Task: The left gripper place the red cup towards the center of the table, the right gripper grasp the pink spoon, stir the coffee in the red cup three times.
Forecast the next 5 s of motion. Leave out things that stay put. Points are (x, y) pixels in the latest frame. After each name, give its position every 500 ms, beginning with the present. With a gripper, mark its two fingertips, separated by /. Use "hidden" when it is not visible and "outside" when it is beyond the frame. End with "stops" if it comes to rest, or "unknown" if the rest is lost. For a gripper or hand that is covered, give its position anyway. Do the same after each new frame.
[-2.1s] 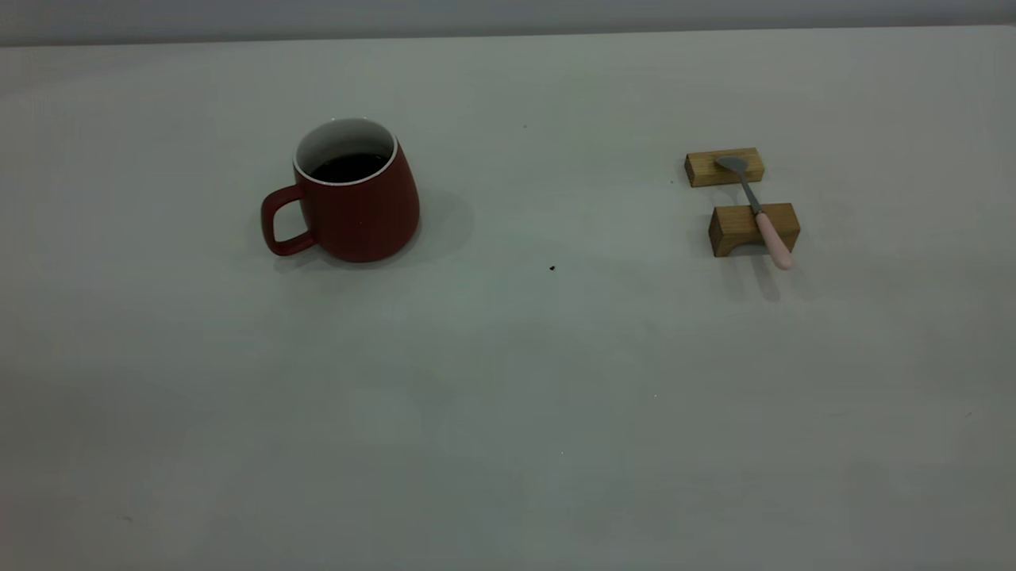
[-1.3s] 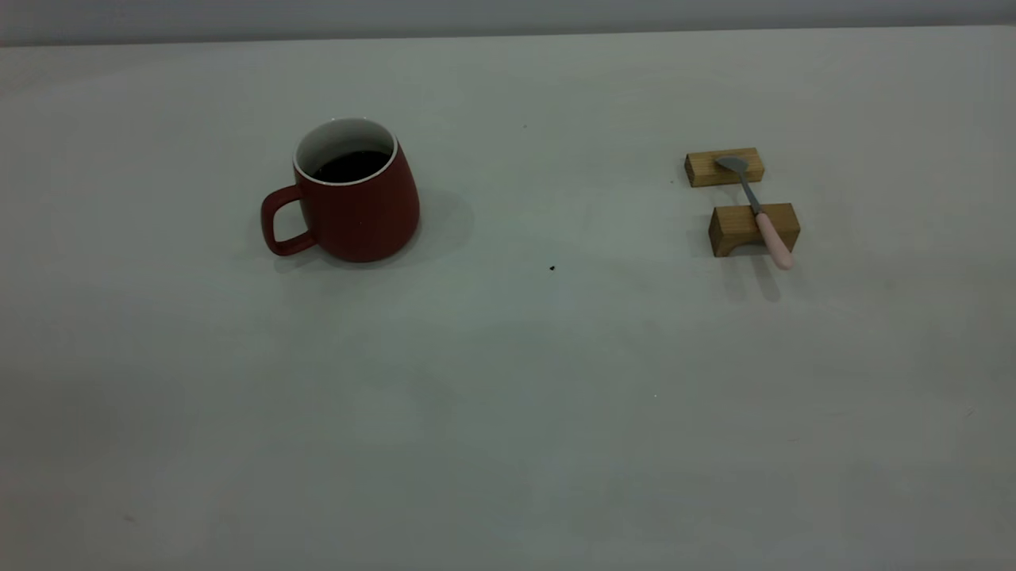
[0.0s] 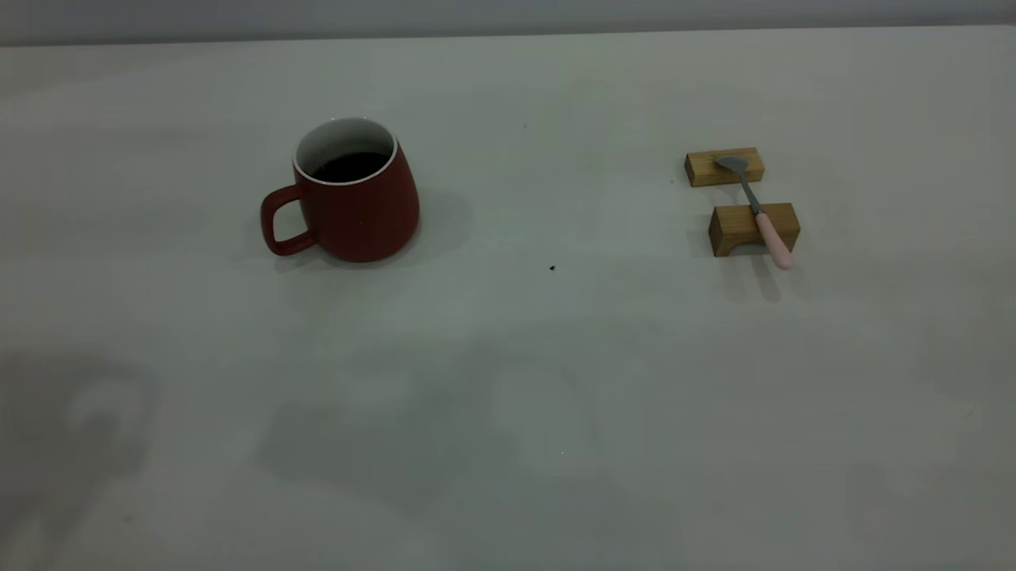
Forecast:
red cup: (351, 192) (351, 192) (351, 192) (351, 192) (404, 190) (464, 188) (514, 184) stops
robot's left gripper: outside (33, 92)/(99, 118) (187, 125)/(199, 168) (276, 167)/(270, 212) (336, 175)/(333, 218) (433, 167)/(436, 212) (430, 152)/(435, 197) outside outside outside outside

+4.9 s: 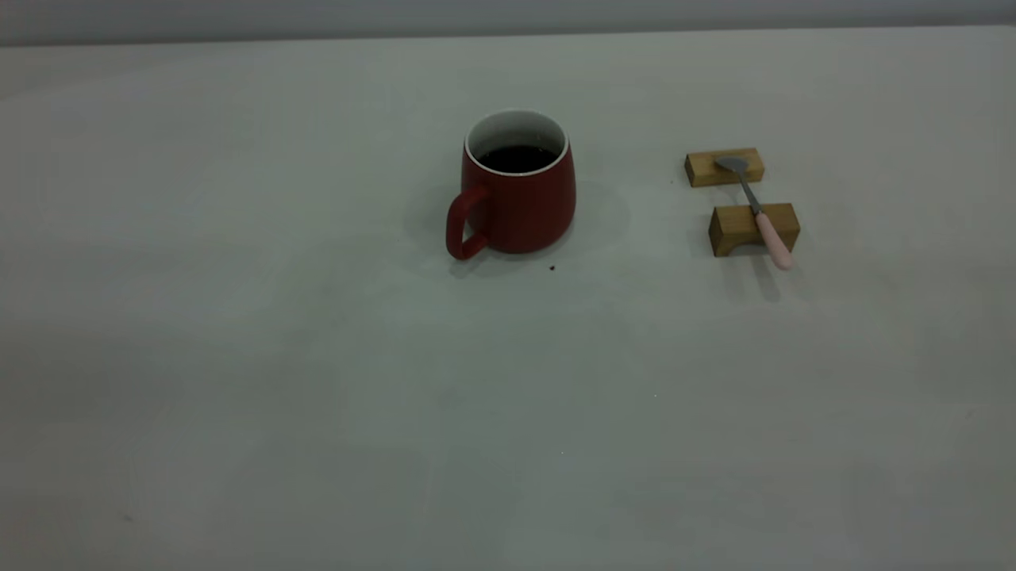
pink-handled spoon: (759, 214) (759, 214) (759, 214) (759, 214) (759, 214) (759, 214) (759, 214) (758, 214) (712, 176) (599, 80) (507, 9)
robot's right gripper: outside outside outside outside (832, 124)/(897, 135) (770, 196)/(831, 200) (750, 233)/(807, 237) (737, 261)/(789, 265) (750, 237)/(764, 238) (552, 69)/(563, 84) outside

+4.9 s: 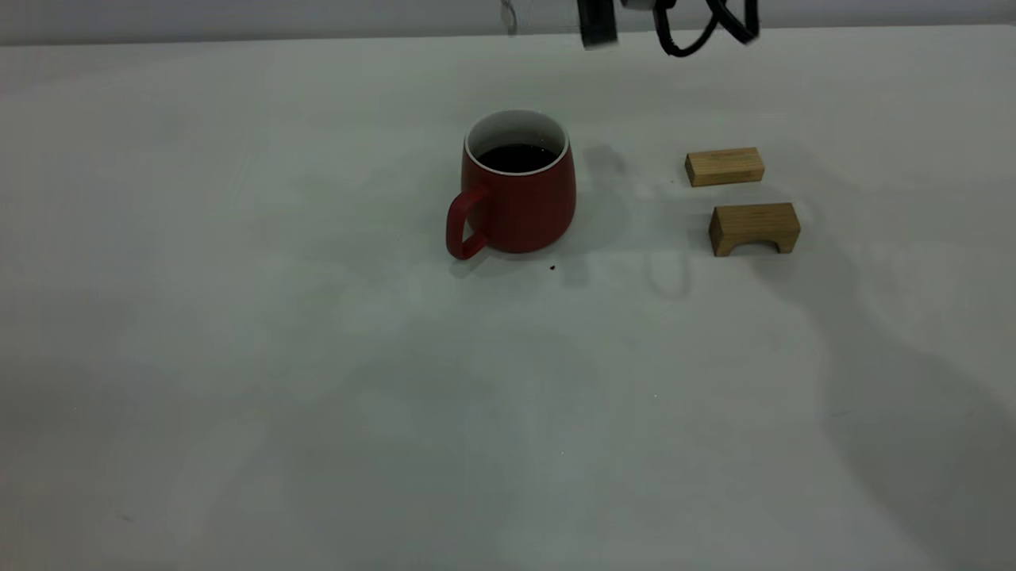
pink-handled spoon: (505, 0) (521, 54) (537, 108) (505, 86) (507, 92) (522, 80) (508, 114) (481, 111) (527, 105) (519, 118) (479, 143)
robot's right gripper: outside outside (503, 69)/(501, 79) (457, 50)/(455, 61) (496, 56)/(494, 66) (481, 42)/(479, 52) (476, 73)/(474, 82) (446, 71)/(445, 81) (499, 67)/(497, 76) (499, 64)/(497, 88) (493, 34)/(508, 94)

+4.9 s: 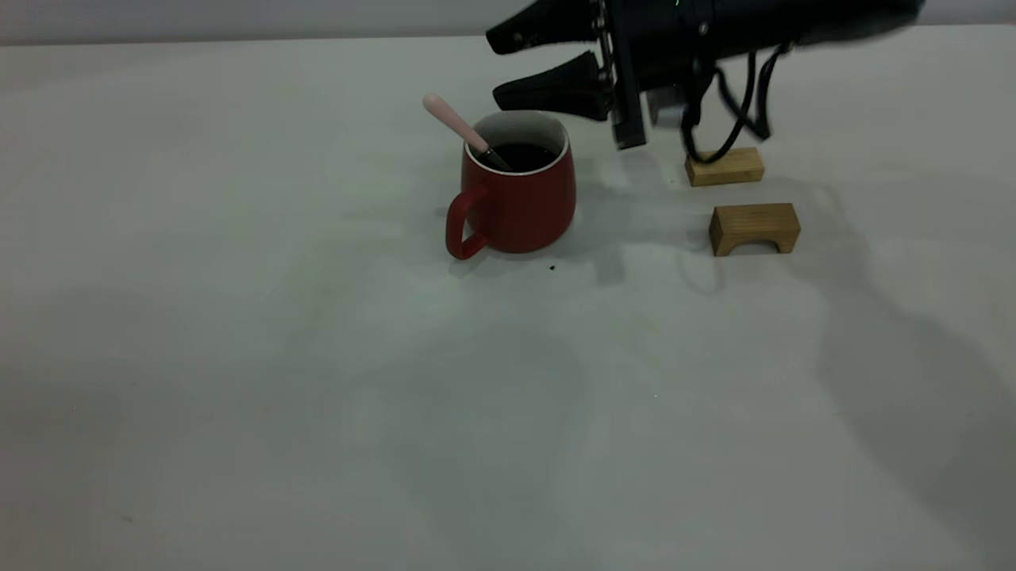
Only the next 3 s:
robot's right gripper: (493, 39)/(500, 96) (640, 22)/(697, 58) outside outside outside outside outside

